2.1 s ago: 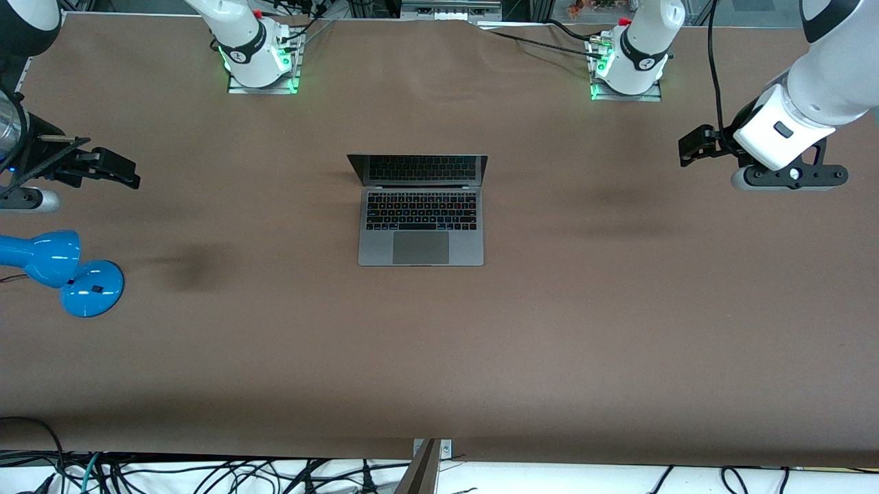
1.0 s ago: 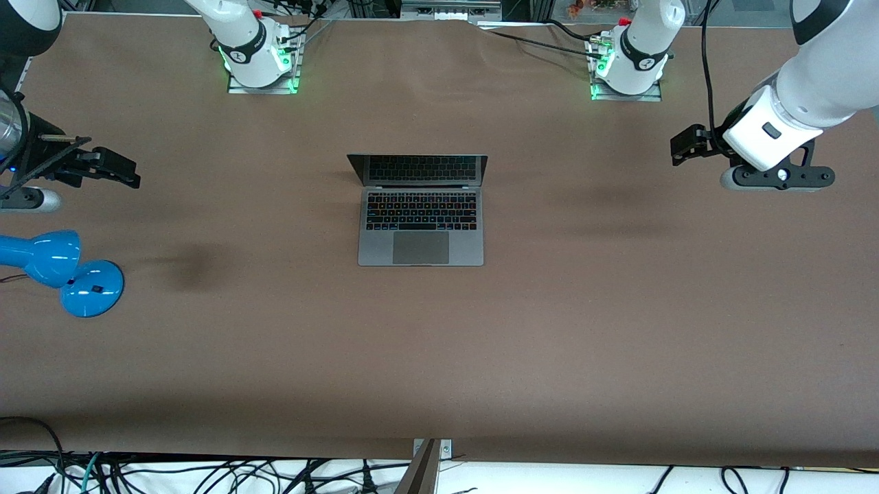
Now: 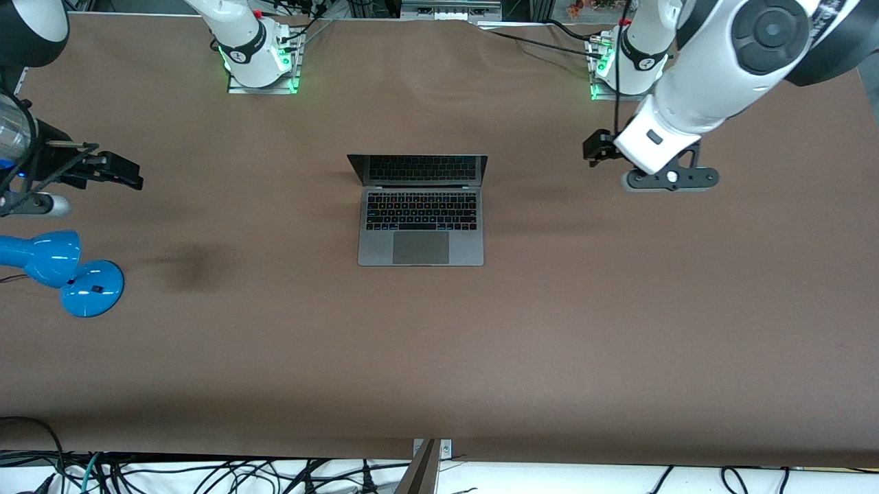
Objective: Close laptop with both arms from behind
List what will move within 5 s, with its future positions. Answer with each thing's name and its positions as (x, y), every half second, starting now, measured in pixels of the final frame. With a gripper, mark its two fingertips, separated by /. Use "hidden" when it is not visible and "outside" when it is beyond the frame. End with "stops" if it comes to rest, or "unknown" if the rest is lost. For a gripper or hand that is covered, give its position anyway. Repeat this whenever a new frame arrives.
robot's left gripper: (593, 162)/(643, 162) (555, 155)/(604, 153) (528, 152)/(559, 149) (521, 140)/(522, 140) (508, 134)/(509, 134) (495, 131)/(496, 131) (479, 139)/(480, 139) (473, 148)/(474, 148) (471, 153)/(472, 153) (471, 157)/(471, 157) (472, 163)/(472, 163)
robot's right gripper: (88, 184)/(140, 185) (162, 184)/(191, 181) (231, 172)/(238, 171) (297, 156)/(297, 156) (353, 152)/(353, 152) (367, 159)/(367, 159) (369, 157)/(369, 157) (365, 152)/(365, 152) stops

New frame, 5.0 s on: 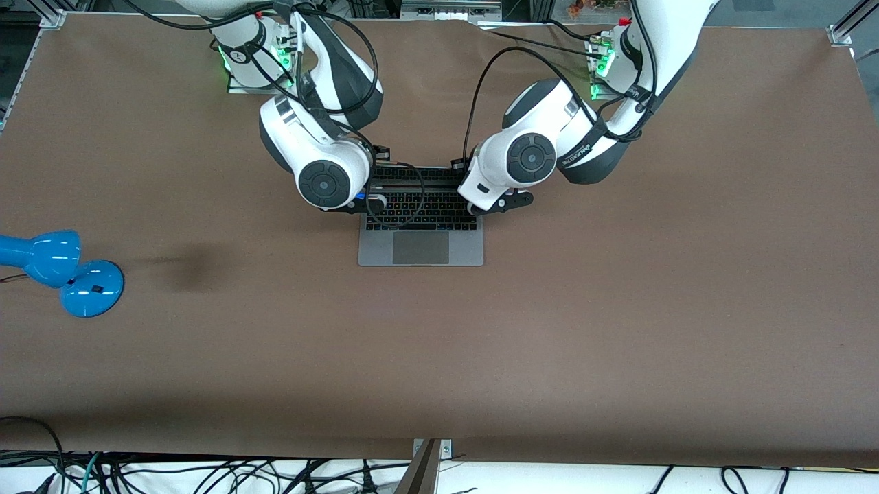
robot's left gripper: (471, 162)/(471, 162) (472, 165)/(472, 165) (472, 167)/(472, 167) (471, 169)/(471, 169) (472, 179)/(472, 179) (471, 186)/(471, 186) (470, 193)/(471, 193) (474, 200)/(474, 200) (472, 209)/(472, 209) (471, 213)/(471, 213) (471, 221)/(472, 221)
robot's right gripper: (362, 148)/(363, 148) (364, 155)/(365, 155) (361, 165)/(361, 165) (361, 176)/(361, 176) (356, 192)/(357, 192) (361, 208)/(361, 208) (360, 226)/(360, 226) (361, 237)/(361, 237) (363, 243)/(363, 243) (364, 247)/(365, 247) (366, 254)/(367, 254)

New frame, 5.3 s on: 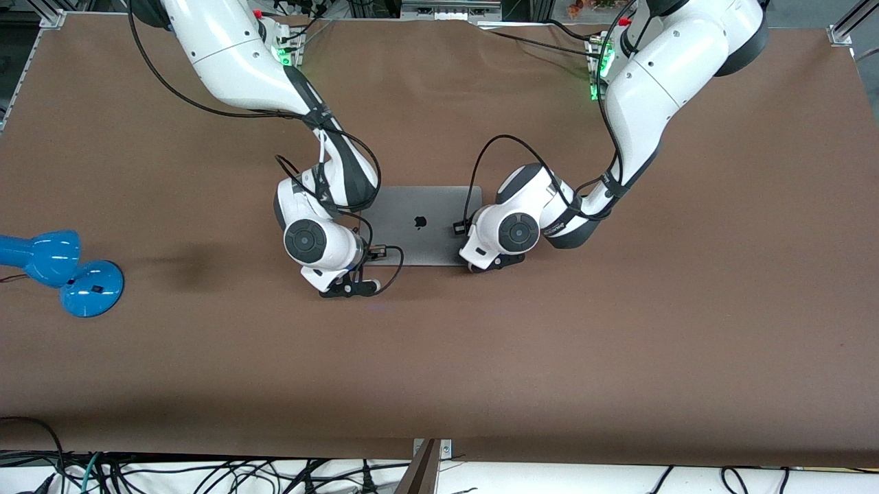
robot's left gripper: (471, 222)/(472, 222) (471, 222)/(472, 222) (473, 230)/(477, 229) (476, 228)/(503, 221) (498, 209)/(538, 204) (538, 188)/(583, 186) (596, 171)/(646, 171) (643, 152)/(696, 154) (700, 152)/(757, 153) (718, 152)/(779, 153) (713, 157)/(774, 160)
robot's right gripper: (367, 257)/(368, 257) (368, 258)/(368, 258) (366, 261)/(367, 261) (336, 269)/(360, 267) (250, 268)/(294, 269) (138, 245)/(187, 248) (83, 221)/(135, 225) (45, 212)/(101, 218) (55, 207)/(110, 212) (67, 196)/(121, 200) (63, 183)/(117, 189)

